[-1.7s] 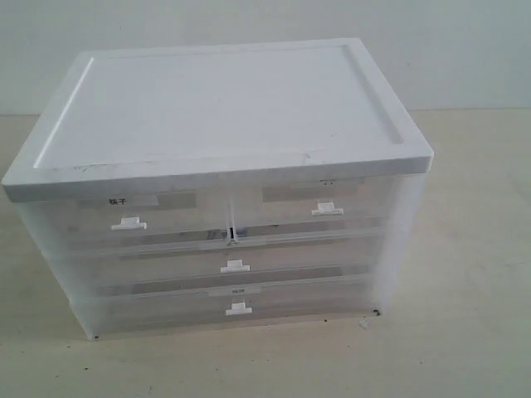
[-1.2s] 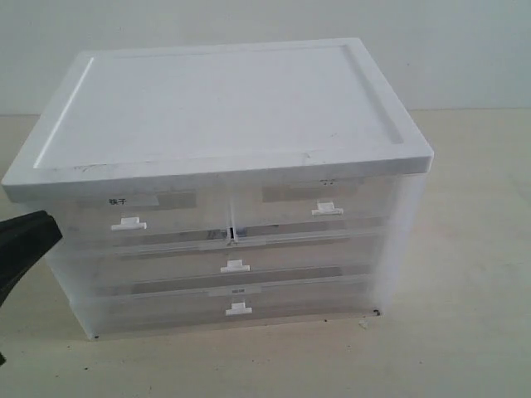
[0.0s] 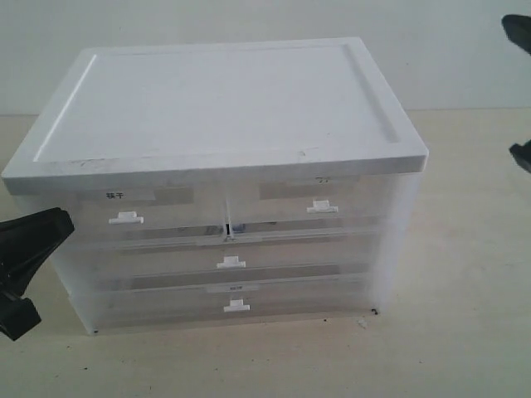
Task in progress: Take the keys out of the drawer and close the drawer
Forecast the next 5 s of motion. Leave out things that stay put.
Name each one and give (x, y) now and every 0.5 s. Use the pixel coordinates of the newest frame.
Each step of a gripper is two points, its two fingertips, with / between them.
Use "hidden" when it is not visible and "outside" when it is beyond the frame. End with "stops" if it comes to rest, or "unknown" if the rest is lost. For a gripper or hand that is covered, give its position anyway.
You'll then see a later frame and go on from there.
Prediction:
wide clear plastic drawer: (223, 245) (223, 245) (223, 245) (223, 245) (223, 245) (223, 245) (223, 249) (223, 265) (222, 274) stops
bunch of keys with blue fob: (226, 230) (226, 230) (226, 230) (226, 230) hidden hidden (225, 233) (222, 248) (222, 255) stops
robot's right gripper: (503, 25)/outside (325, 107)/(341, 67) (243, 320)/(233, 288) (226, 303)/(223, 276) (227, 303)/(222, 279) (239, 270)/(239, 268) (236, 280)/(236, 279) (236, 309)/(236, 307) (218, 374)/(217, 373) (197, 334)/(206, 301) (220, 315)/(239, 258)

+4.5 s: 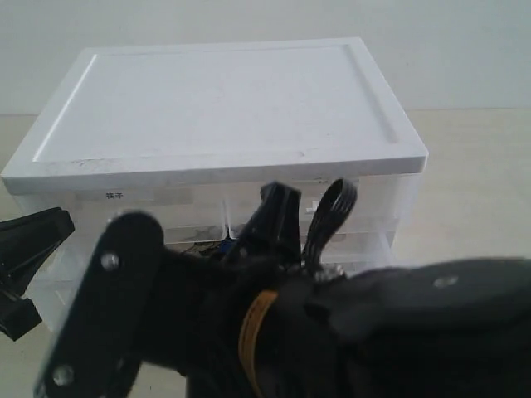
wide clear plastic drawer: (222, 274) (222, 274) (222, 274) (222, 274) (222, 274) (222, 274) (220, 281) (217, 292) (211, 302) (214, 311) (217, 313)
bunch of keys with blue fob: (222, 255) (222, 255) (222, 255) (222, 255) hidden (222, 255) (221, 262) (221, 274) (216, 285) (217, 294) (219, 296)
robot's right gripper: (197, 334)/(206, 301) (220, 315)/(239, 258) (235, 305)/(239, 253) (229, 298)/(232, 257) (233, 357)/(234, 312) (234, 303)/(234, 257) (233, 288)/(233, 271) (236, 306)/(235, 300) (208, 354)/(209, 347) outside/(205, 336) (170, 309)/(206, 254)

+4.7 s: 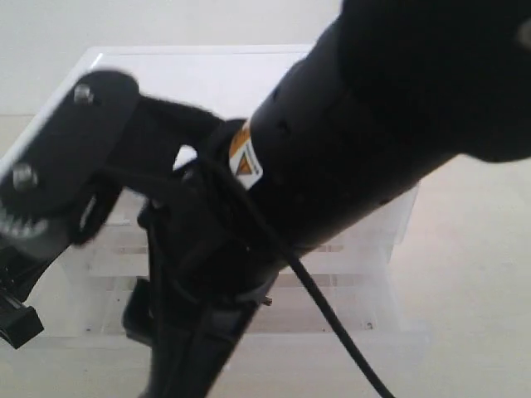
white plastic drawer cabinet: (217, 183) (217, 181) (218, 179) (218, 177) (218, 179) (218, 175) (220, 168) (221, 165) (223, 163) stops
wide clear plastic drawer: (216, 315) (217, 312) (218, 308) (220, 304) (220, 311) (219, 304) (216, 290) (218, 285) (225, 281) (233, 275) (235, 274)
bunch of keys with blue fob: (218, 298) (220, 295) (222, 293) (224, 291) (218, 294) (218, 289) (222, 282) (224, 278) (225, 274) (227, 269) (247, 265)
robot's left gripper: (76, 220)/(79, 222) (76, 220)/(79, 221) (76, 218)/(79, 220) (76, 218)/(79, 220) (76, 218)/(79, 219) (71, 190)/(74, 191) (97, 209)/(99, 211) (104, 206)/(106, 207) stops
robot's right gripper: (138, 344)/(163, 268) (185, 322)/(220, 272) (180, 314)/(228, 270) (201, 306)/(231, 279) (231, 334)/(240, 321) (241, 285)/(248, 272) (223, 284)/(251, 250) (185, 293)/(226, 262) (214, 283)/(247, 253) (240, 261)/(241, 260) (232, 209)/(233, 208)

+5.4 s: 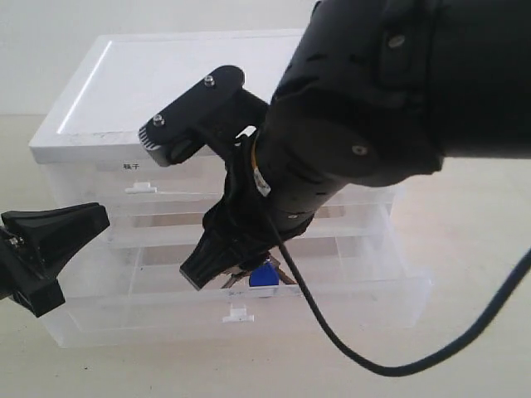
wide clear plastic drawer: (235, 274) (237, 264) (236, 262) (235, 262) (234, 262) (234, 262) (234, 262) (234, 261) (234, 261) (236, 263) (236, 266)
bunch of keys with blue fob: (247, 265) (250, 253) (249, 252) (248, 252) (248, 253) (247, 253) (247, 253) (247, 253) (247, 253) (251, 255) (253, 257)
robot's left gripper: (108, 210)/(110, 212) (110, 213)/(113, 214) (112, 214)/(114, 215) (101, 203)/(103, 205) (85, 192)/(87, 194) (85, 192)/(87, 194) (85, 192)/(87, 194) (86, 193)/(89, 195) (86, 193)/(89, 195) (83, 192)/(85, 194) (81, 194)/(84, 196)
robot's right gripper: (226, 246)/(264, 208) (220, 258)/(259, 224) (226, 266)/(264, 233) (222, 262)/(259, 227) (205, 234)/(256, 214) (210, 250)/(267, 229) (216, 220)/(262, 189) (205, 304)/(223, 248) (225, 296)/(230, 262) (235, 295)/(236, 287) (235, 301)/(236, 294)

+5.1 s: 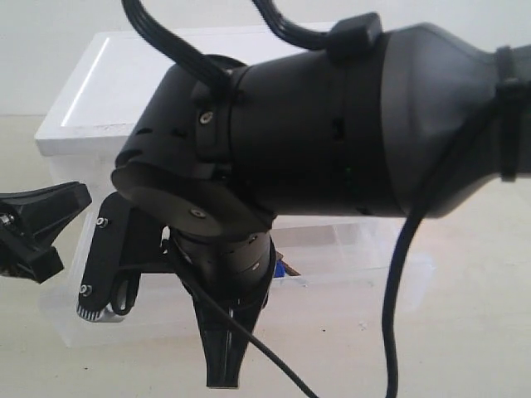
wide clear plastic drawer: (236, 266) (232, 263) (228, 261) (224, 259) stops
bunch of keys with blue fob: (253, 258) (248, 256) (243, 254) (239, 253) (239, 253) (239, 253) (239, 254) (241, 260) (247, 260) stops
robot's left gripper: (90, 189)/(92, 190) (114, 182)/(117, 183) (118, 183)/(121, 184) (104, 160)/(106, 161) (103, 158)/(105, 159) (107, 162)/(109, 163) stops
robot's right gripper: (235, 303)/(235, 295) (227, 319)/(227, 312) (222, 310)/(237, 262) (205, 305)/(226, 256) (167, 282)/(205, 222) (192, 227)/(265, 190) (211, 262)/(276, 231) (228, 261)/(251, 250) (229, 225)/(230, 224) (187, 232)/(251, 198) (202, 250)/(250, 223)

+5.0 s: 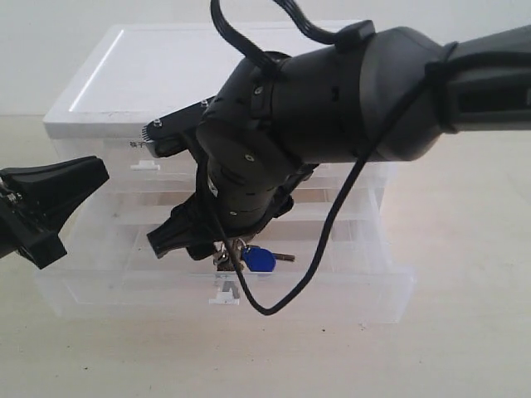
wide clear plastic drawer: (225, 257) (225, 257) (224, 255) (224, 252) (223, 251) (223, 251) (223, 253) (223, 251) (223, 250) (223, 250) (223, 240)
bunch of keys with blue fob: (247, 260) (251, 260) (251, 258) (250, 254) (249, 253) (249, 253) (248, 255) (247, 249) (262, 244) (262, 244) (261, 234)
robot's left gripper: (108, 163)/(110, 164) (108, 163)/(110, 164) (109, 165)/(112, 166) (111, 166)/(113, 167) (116, 172)/(118, 173) (117, 173)/(119, 174) stops
robot's right gripper: (202, 250)/(250, 223) (219, 236)/(249, 217) (204, 253)/(257, 228) (188, 220)/(248, 207) (208, 268)/(269, 252) (193, 272)/(251, 257) (198, 277)/(254, 262) (233, 270)/(237, 269) (248, 219)/(248, 219) (223, 241)/(285, 212) (230, 240)/(267, 224)

